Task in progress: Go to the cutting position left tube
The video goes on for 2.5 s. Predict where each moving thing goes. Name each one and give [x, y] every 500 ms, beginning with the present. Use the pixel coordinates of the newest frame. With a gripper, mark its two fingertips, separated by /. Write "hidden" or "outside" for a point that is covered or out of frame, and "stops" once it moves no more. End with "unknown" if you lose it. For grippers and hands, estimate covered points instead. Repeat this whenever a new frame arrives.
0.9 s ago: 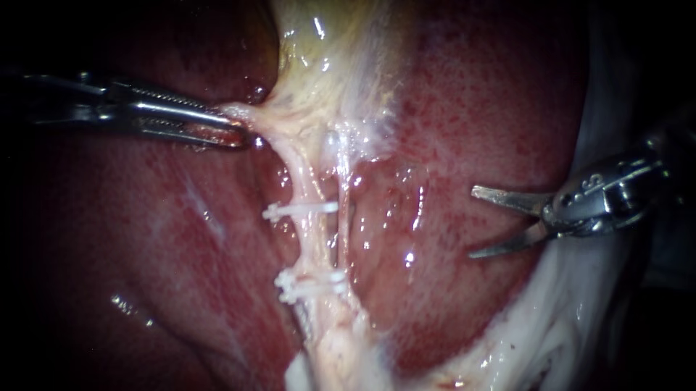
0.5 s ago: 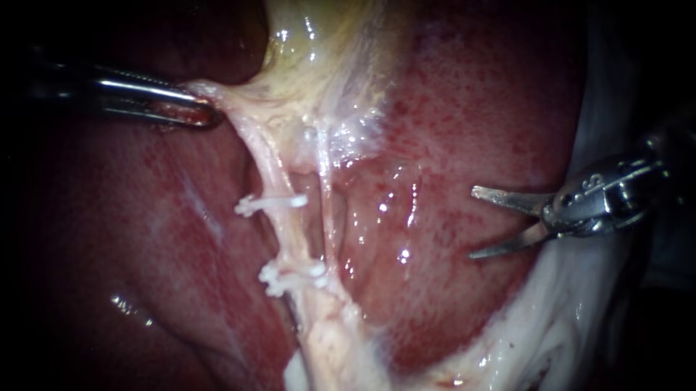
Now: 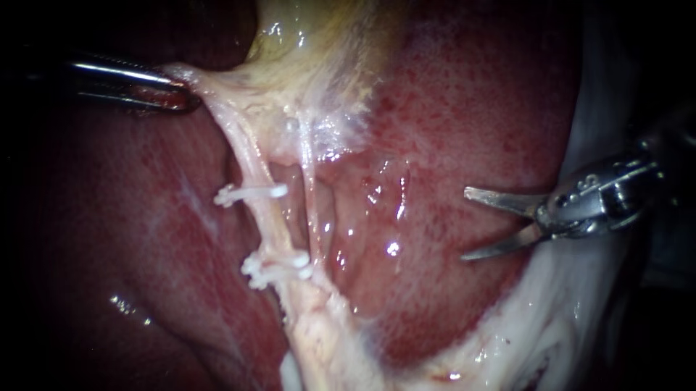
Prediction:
right gripper: [465, 191]/[461, 257] [357, 190]/[351, 254] [313, 209]/[310, 263] [293, 216]/[290, 264] [247, 216]/[251, 264] [212, 215]/[216, 263]

